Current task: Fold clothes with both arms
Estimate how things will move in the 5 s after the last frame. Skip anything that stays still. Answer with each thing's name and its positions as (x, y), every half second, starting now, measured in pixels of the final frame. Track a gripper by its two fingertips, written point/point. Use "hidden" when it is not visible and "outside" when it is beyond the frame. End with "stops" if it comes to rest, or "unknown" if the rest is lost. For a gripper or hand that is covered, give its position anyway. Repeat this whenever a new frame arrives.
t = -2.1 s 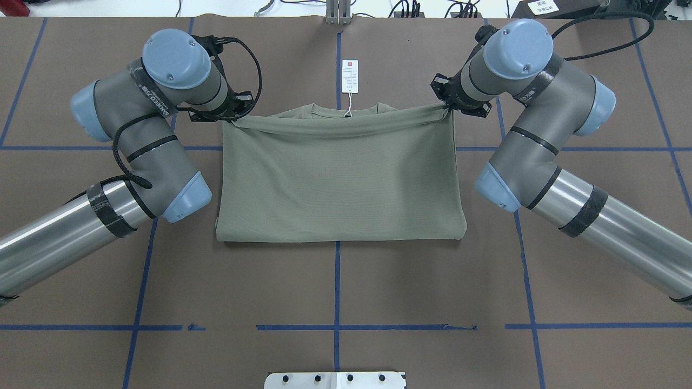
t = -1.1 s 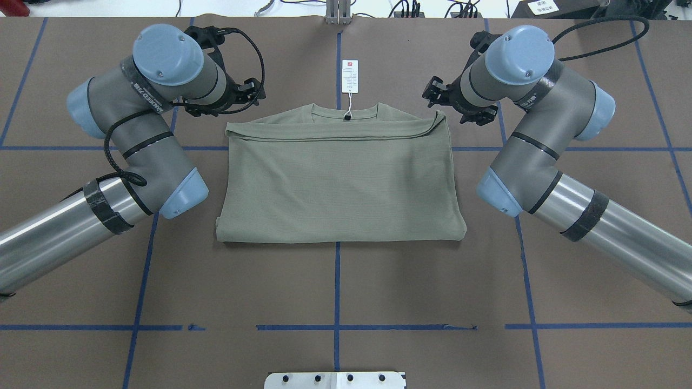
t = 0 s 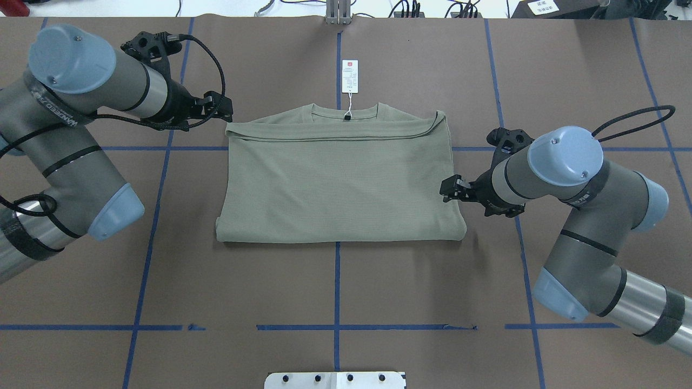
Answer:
olive green T-shirt: (341, 177) (341, 177) (341, 177) (341, 177) (349, 185) (373, 209) (405, 249) (424, 272) stops
robot's left gripper: (190, 126)/(229, 118) (177, 131)/(216, 123) (174, 129)/(214, 121) (175, 128)/(215, 120) (178, 127)/(218, 119) (179, 125)/(220, 117) (181, 123)/(222, 115) (198, 144)/(238, 137) (245, 223)/(284, 211) (269, 270)/(306, 255) (276, 270)/(310, 255)
robot's right gripper: (446, 202)/(484, 214) (440, 224)/(478, 235) (438, 231)/(474, 241) (450, 236)/(458, 238) (460, 241)/(461, 241) (488, 295)/(490, 296) outside outside (472, 300)/(517, 319) (465, 259)/(507, 281) (465, 253)/(508, 275)

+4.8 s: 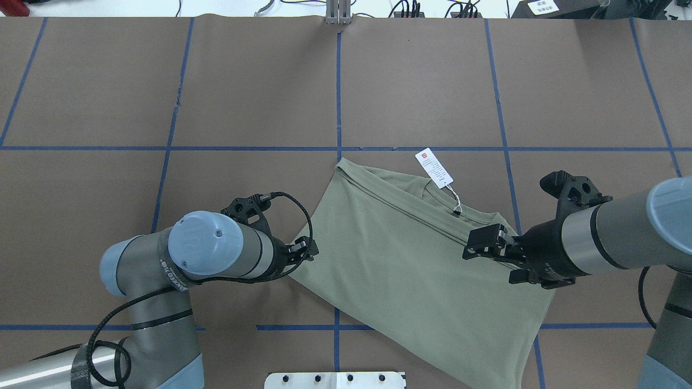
olive green T-shirt: (424, 272) (424, 272) (424, 272) (423, 270) (391, 247) (354, 215) (349, 203) (344, 191) stops
robot's left gripper: (275, 271)/(310, 256) (277, 269)/(308, 255) (287, 266)/(299, 261) (285, 252)/(288, 251) (261, 192)/(264, 190) (251, 130)/(254, 129) (278, 91)/(281, 90) (280, 79)/(297, 76) (258, 69)/(294, 67) (212, 87)/(251, 90) (193, 112)/(236, 117)
robot's right gripper: (465, 255)/(508, 277) (465, 253)/(508, 275) (465, 253)/(508, 275) (466, 252)/(509, 274) (470, 242)/(511, 265) (468, 235)/(509, 258) (467, 233)/(508, 257) (464, 231)/(505, 255) (443, 214)/(483, 235) (409, 204)/(453, 213) (389, 230)/(430, 223)

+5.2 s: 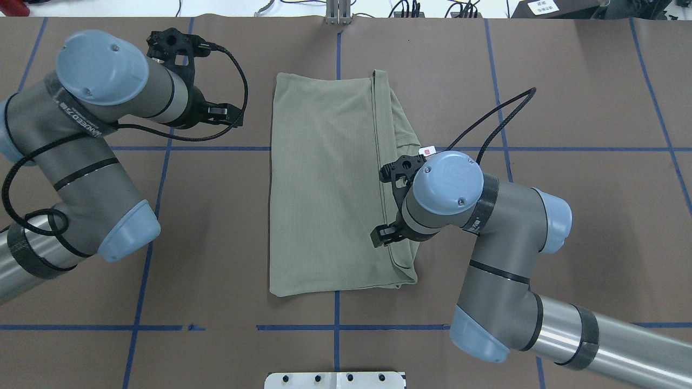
robot's left gripper: (191, 117)/(235, 122) (190, 122)/(234, 126) (191, 124)/(234, 129) (192, 126)/(235, 131) (192, 126)/(235, 131) (195, 129)/(237, 133) (205, 138)/(248, 142) stops
robot's right gripper: (386, 241)/(425, 228) (384, 258)/(422, 241) (388, 264)/(424, 247) (393, 266)/(429, 249) (399, 267)/(435, 251) (408, 262)/(445, 247) (432, 258)/(470, 243) (414, 236)/(452, 221) (390, 220)/(420, 208) (382, 213)/(404, 203) (384, 213)/(401, 206)

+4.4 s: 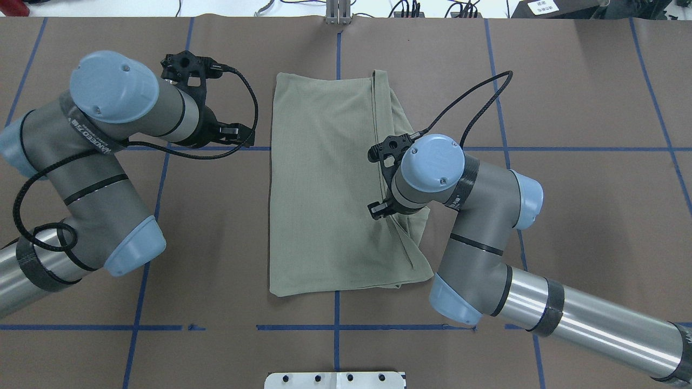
robot's left gripper: (205, 138)/(247, 142) (204, 137)/(246, 142) (204, 137)/(246, 142) (204, 137)/(246, 141) (203, 135)/(245, 139) (203, 134)/(244, 139) (203, 134)/(245, 139) (204, 133)/(246, 138) (207, 125)/(249, 130) (207, 116)/(251, 120) (206, 113)/(250, 117)
robot's right gripper: (384, 213)/(406, 204) (383, 212)/(401, 205) (386, 214)/(398, 209) (388, 214)/(394, 212) (392, 213)/(392, 213) (415, 213)/(416, 213) (429, 216)/(433, 214) (417, 195)/(452, 185) (396, 168)/(433, 157) (389, 157)/(424, 145) (393, 153)/(427, 141)

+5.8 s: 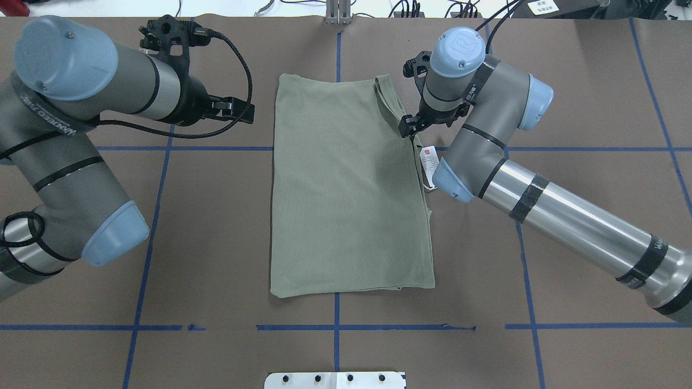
robot's left gripper: (207, 113)/(250, 118) (206, 112)/(250, 116) (202, 107)/(245, 111) (198, 101)/(242, 106) (196, 99)/(240, 103) (196, 99)/(240, 103) (197, 99)/(241, 103) (197, 99)/(241, 103) (199, 106)/(243, 110) (208, 149)/(249, 141) (242, 219)/(280, 203)
robot's right gripper: (411, 137)/(445, 125) (416, 129)/(449, 117) (389, 111)/(423, 99) (382, 107)/(414, 95) (383, 110)/(415, 98) (384, 111)/(416, 99) (391, 105)/(423, 93) (401, 97)/(434, 85) (396, 91)/(429, 80) (399, 111)/(436, 102) (409, 156)/(450, 150)

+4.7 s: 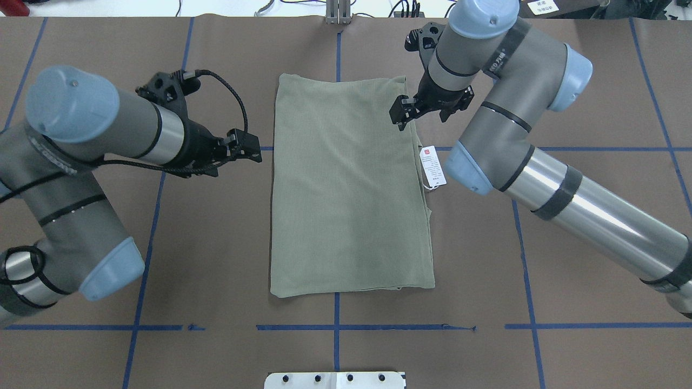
robot's left gripper: (218, 169)/(258, 157) (248, 241)/(287, 223) (257, 275)/(296, 259) (261, 280)/(298, 265) (269, 281)/(299, 269) (270, 286)/(297, 276) (268, 288)/(293, 279) (277, 287)/(287, 283) (284, 286)/(285, 285) (287, 286)/(288, 285) (289, 286)/(291, 286)
robot's right gripper: (401, 126)/(440, 118) (409, 167)/(451, 161) (407, 186)/(450, 181) (408, 192)/(450, 187) (407, 193)/(450, 188) (407, 193)/(449, 188) (408, 192)/(450, 186) (411, 188)/(453, 183) (412, 188)/(455, 183) (405, 207)/(449, 209) (394, 252)/(438, 264)

